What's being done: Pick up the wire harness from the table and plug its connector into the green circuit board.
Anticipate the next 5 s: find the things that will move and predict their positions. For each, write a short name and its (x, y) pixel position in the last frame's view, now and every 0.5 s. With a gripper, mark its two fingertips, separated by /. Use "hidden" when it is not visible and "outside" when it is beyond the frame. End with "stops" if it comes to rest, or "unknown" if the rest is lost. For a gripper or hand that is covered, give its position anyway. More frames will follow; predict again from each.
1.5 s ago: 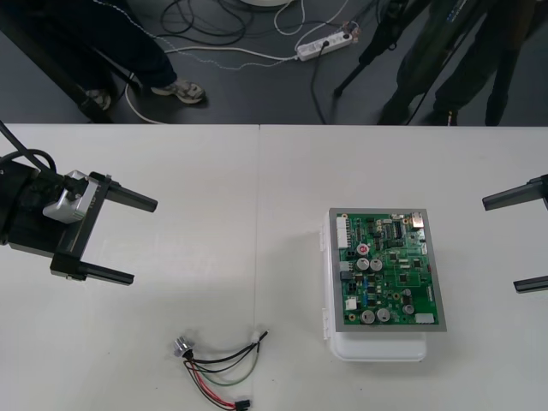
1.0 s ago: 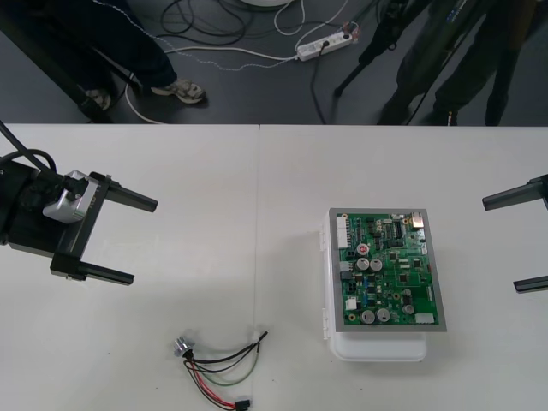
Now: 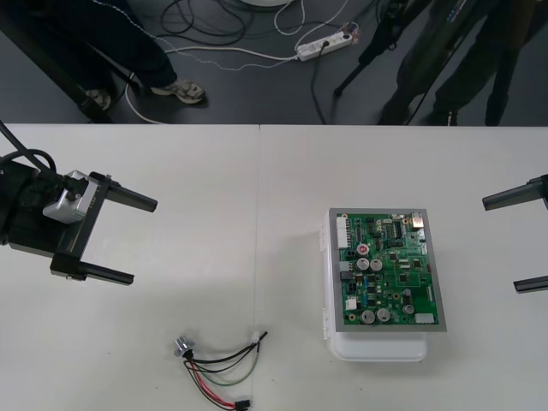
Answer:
robot's left gripper: (128, 280)/(151, 216) (128, 280)/(151, 216) (128, 280)/(151, 216) (125, 295)/(148, 231) (123, 296)/(145, 234) (125, 306)/(152, 243) (122, 319)/(157, 261) (128, 339)/(168, 290) (139, 341)/(181, 300) (143, 342)/(188, 311) (143, 350)/(188, 322)
robot's right gripper: (510, 278)/(484, 207) (510, 278)/(484, 207) (510, 278)/(484, 207) (510, 279)/(484, 207) (497, 287)/(473, 216) (495, 282)/(469, 206) (501, 275)/(468, 201) (471, 266)/(447, 194) (457, 268)/(441, 195) (450, 263)/(439, 191) (439, 248)/(429, 177)

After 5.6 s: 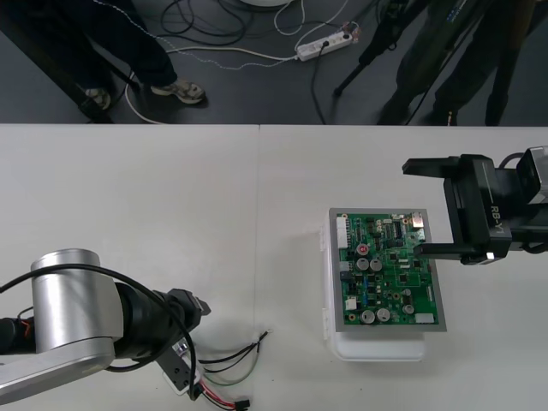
wire harness: (218, 367) (218, 367) (218, 367) (218, 367) (218, 367) (220, 367) (221, 363) (221, 359) (220, 346) (218, 328) (222, 301)
robot's left gripper: (157, 348)/(197, 316) (159, 361)/(198, 328) (165, 367)/(202, 334) (166, 366)/(202, 334) (170, 365)/(198, 340) (177, 362)/(190, 350) (177, 359)/(190, 347) (178, 358)/(190, 344) (184, 344)/(195, 327) (171, 342)/(182, 321) (165, 318)/(173, 294)
robot's right gripper: (414, 241)/(404, 167) (403, 241)/(394, 169) (402, 239)/(395, 169) (398, 240)/(393, 169) (396, 243)/(390, 172) (388, 251)/(380, 180) (389, 250)/(380, 179) stops

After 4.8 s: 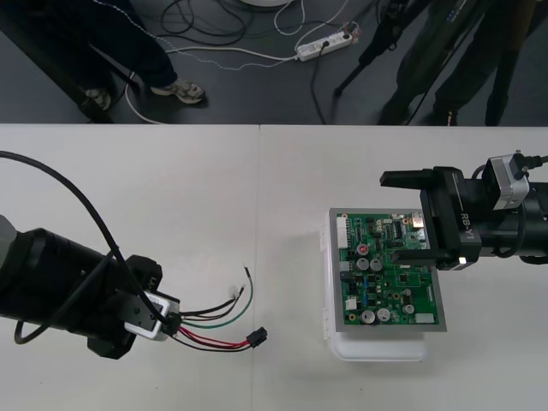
wire harness: (217, 318) (231, 275) (247, 277) (249, 277) (284, 316) (309, 314) (339, 298) (368, 320) (377, 320) (385, 320) (391, 320)
robot's left gripper: (157, 335)/(168, 311) (181, 302)/(188, 276) (196, 325)/(204, 295) (199, 341)/(208, 309) (225, 389)/(237, 356) (247, 379)/(258, 352) (279, 369)/(288, 343) (309, 387)/(317, 361) (323, 387)/(330, 360) (324, 388)/(332, 361) (326, 398)/(335, 371)
robot's right gripper: (391, 247)/(381, 179) (391, 247)/(381, 179) (391, 246)/(381, 178) (391, 246)/(381, 178) (391, 246)/(381, 178) (391, 246)/(381, 178) (394, 244)/(383, 175) (412, 241)/(397, 169) (423, 240)/(407, 168) (441, 233)/(422, 158) (454, 245)/(424, 169)

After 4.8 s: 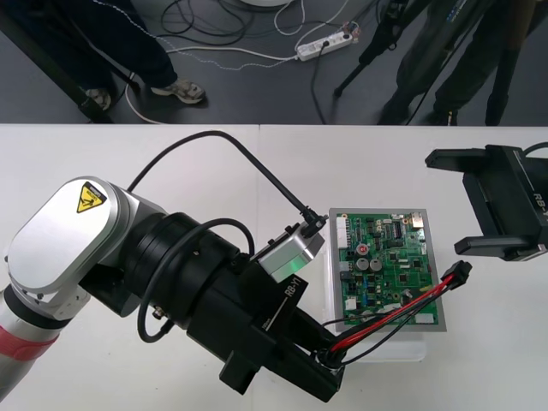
wire harness: (390, 320) (391, 319) (392, 317) (392, 310) (392, 306) (392, 305) (393, 304) (390, 299) (387, 291) (385, 284) (384, 275)
robot's left gripper: (325, 395)/(334, 368) (326, 398)/(335, 371) (329, 394)/(337, 367) (334, 385)/(341, 358) (335, 384)/(342, 357) (336, 382)/(342, 356) (336, 382)/(342, 356) (336, 382)/(343, 355) (337, 381)/(343, 354) (341, 389)/(353, 320) (345, 382)/(356, 313)
robot's right gripper: (457, 236)/(431, 159) (457, 254)/(423, 171) (462, 284)/(415, 198) (470, 298)/(410, 209) (500, 285)/(422, 197) (500, 288)/(422, 200) (496, 284)/(424, 204) (448, 245)/(440, 234) (449, 245)/(440, 234) (452, 239)/(444, 228) (454, 234)/(446, 223)

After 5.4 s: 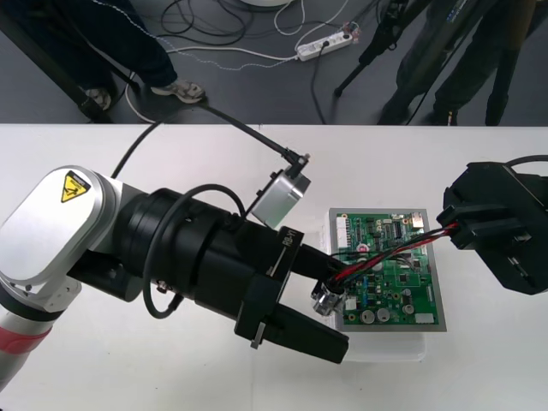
wire harness: (384, 264) (397, 244) (420, 234) (426, 234) (415, 255) (391, 248) (373, 234) (360, 223) (342, 218) (334, 220) (325, 229)
robot's left gripper: (337, 355)/(346, 290) (300, 296)/(308, 238) (257, 274)/(266, 204) (235, 261)/(246, 192) (212, 259)/(227, 183) (219, 262)/(234, 180) (235, 252)/(246, 170) (257, 255)/(266, 173) (278, 243)/(285, 164) (293, 237)/(299, 162) (311, 235)/(318, 157)
robot's right gripper: (458, 229)/(449, 218) (470, 220)/(462, 209) (490, 206)/(483, 196) (480, 208)/(475, 199) (470, 235)/(465, 224) (429, 226)/(426, 216) (403, 215)/(401, 204) (388, 198)/(387, 187) (363, 197)/(363, 187) (355, 200)/(355, 188) (347, 205)/(347, 194)

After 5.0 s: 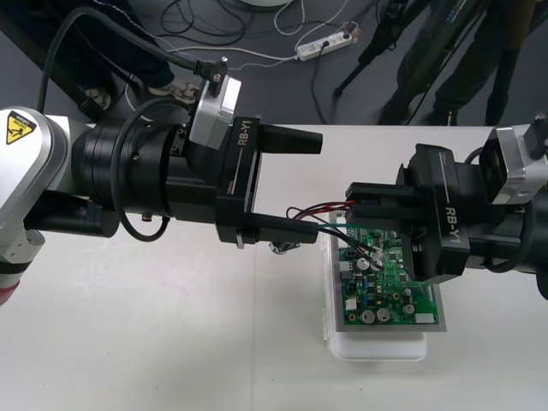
wire harness: (325, 229) (322, 234) (321, 234) (320, 231) (323, 228) (324, 227) (326, 224) (317, 222) (290, 217) (256, 213) (236, 225)
robot's left gripper: (311, 235)/(318, 157) (321, 241)/(328, 162) (324, 247)/(332, 166) (328, 228)/(332, 188) (331, 210)/(331, 208) (331, 210)/(331, 208) (333, 203)/(333, 201) (324, 201)/(324, 199) (290, 197)/(291, 195) (243, 185)/(243, 183) (217, 204)/(217, 202)
robot's right gripper: (347, 205)/(347, 194) (340, 209)/(340, 198) (340, 209)/(340, 198) (342, 207)/(342, 196) (343, 201)/(343, 191) (343, 205)/(343, 191) (346, 253)/(342, 160) (347, 256)/(341, 162) (381, 271)/(366, 177) (422, 263)/(410, 179) (438, 250)/(436, 179)

